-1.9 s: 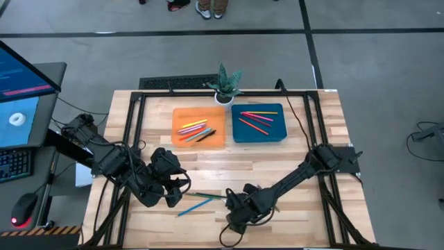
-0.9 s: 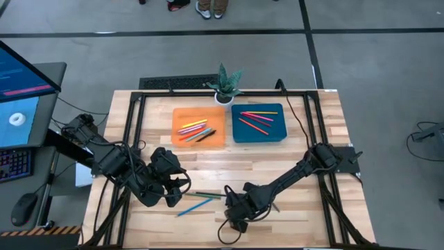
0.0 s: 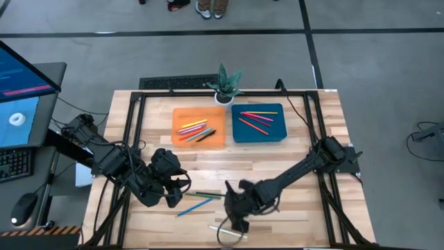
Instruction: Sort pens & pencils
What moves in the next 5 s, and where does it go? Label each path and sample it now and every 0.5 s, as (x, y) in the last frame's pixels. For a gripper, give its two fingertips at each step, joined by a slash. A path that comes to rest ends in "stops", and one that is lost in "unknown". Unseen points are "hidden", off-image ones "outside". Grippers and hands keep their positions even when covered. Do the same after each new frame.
white pencil: (228, 232) (226, 236) (226, 236) (226, 236) (228, 230) (228, 215) (233, 202) (244, 189) (246, 172) (251, 155) (244, 187)
robot's left gripper: (187, 173)/(191, 181) (187, 172)/(191, 181) (188, 172)/(192, 180) (188, 173)/(193, 180) (189, 173)/(193, 180) (189, 173)/(193, 181) (189, 173)/(193, 181) (190, 170)/(194, 177) (191, 167)/(195, 175) stops
robot's right gripper: (236, 211)/(236, 209) (239, 235)/(240, 225) (244, 241)/(244, 232) (239, 245)/(239, 236) (242, 227)/(242, 227) (240, 213)/(241, 213) (246, 207)/(246, 207) (255, 195)/(255, 195) (257, 181)/(257, 181) (265, 168)/(265, 168) (267, 164)/(267, 164)

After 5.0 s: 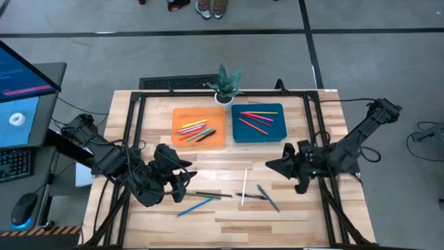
white pencil: (244, 187) (241, 189) (237, 190) (233, 192) (233, 190) (236, 186) (242, 185) (240, 169) (250, 135) (273, 113) (272, 104)
robot's right gripper: (267, 164)/(267, 164) (256, 172)/(257, 171) (240, 181)/(245, 175) (232, 182)/(238, 177) (232, 183)/(238, 178) (237, 185)/(240, 183) (238, 183)/(238, 183) (235, 164)/(235, 164) (249, 134)/(249, 134) (280, 107)/(280, 107) (284, 97)/(284, 97)

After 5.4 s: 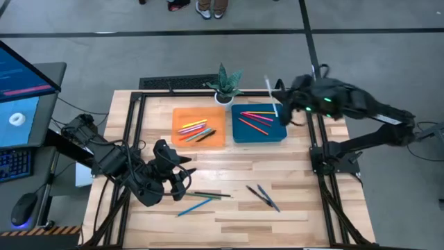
white pencil: (271, 96) (266, 109) (261, 122) (262, 126) stops
robot's left gripper: (192, 159)/(196, 168) (193, 156)/(198, 164) (193, 156)/(198, 164) (193, 157)/(197, 166) (191, 163)/(195, 171) (191, 194)/(194, 201) (189, 198)/(192, 205) (191, 201)/(194, 208) (185, 197)/(187, 205) (181, 190)/(184, 199) (181, 187)/(184, 196)
robot's right gripper: (272, 93)/(272, 93) (252, 99)/(252, 99) (256, 119)/(256, 119) (258, 126)/(258, 125) (262, 119)/(265, 111) (284, 126)/(287, 121) (280, 139)/(282, 133) (260, 159)/(263, 153) (222, 187)/(222, 180) (224, 195)/(224, 189) (222, 198)/(222, 192)

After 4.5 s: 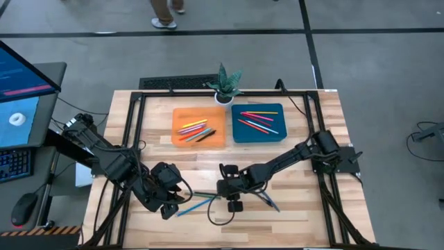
black pencil: (212, 194) (213, 194) (217, 192) (220, 186) (221, 178) (222, 178) (222, 178) (224, 177) (225, 171) stops
robot's left gripper: (181, 190)/(184, 199) (181, 187)/(184, 196) (181, 186)/(184, 194) (181, 186)/(184, 194) (183, 182)/(186, 190) (185, 177)/(188, 185) (187, 171)/(192, 178) (188, 167)/(193, 173) (189, 167)/(193, 173) (190, 163)/(194, 170) (190, 162)/(195, 169)
robot's right gripper: (224, 195)/(224, 189) (222, 198)/(222, 192) (229, 192)/(229, 192) (229, 184)/(229, 184) (233, 167)/(233, 167) (228, 179)/(227, 173) (228, 182)/(228, 175) (230, 178)/(230, 176) (230, 172)/(230, 172) (239, 151)/(239, 151) (238, 171)/(239, 166)

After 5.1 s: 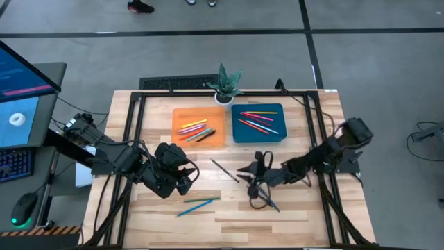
black pen: (259, 196) (259, 196) (259, 196) (259, 196) (259, 196) (259, 196) (259, 196) (259, 196) (257, 201) (253, 208) (253, 208)
robot's right gripper: (236, 175)/(238, 170) (228, 179)/(231, 172) (231, 176)/(232, 174) (231, 176)/(231, 175) (235, 166)/(235, 166) (231, 179)/(233, 174) (219, 183)/(222, 177) (223, 182)/(227, 174) (226, 180)/(230, 172) (226, 182)/(228, 178) (228, 179)/(228, 178)

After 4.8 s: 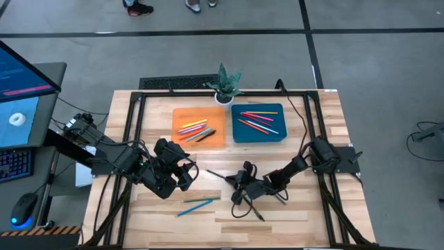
black pencil: (223, 177) (224, 169) (225, 161) (240, 141) (264, 113) (264, 110) (263, 119) (262, 117) stops
robot's left gripper: (190, 155)/(195, 162) (190, 154)/(195, 161) (190, 154)/(195, 161) (190, 150)/(196, 158) (190, 148)/(196, 155) (190, 147)/(196, 154) (190, 147)/(196, 154) (191, 145)/(197, 152) (191, 150)/(197, 157) (190, 160)/(195, 168) (190, 161)/(195, 168)
robot's right gripper: (227, 179)/(228, 176) (228, 179)/(228, 178) (226, 173)/(226, 173) (241, 141)/(241, 140) (277, 113)/(277, 112) (269, 115)/(269, 113) (268, 119)/(268, 118) (261, 120)/(262, 118) (259, 117)/(262, 111) (264, 141)/(265, 135) (274, 178)/(277, 172)

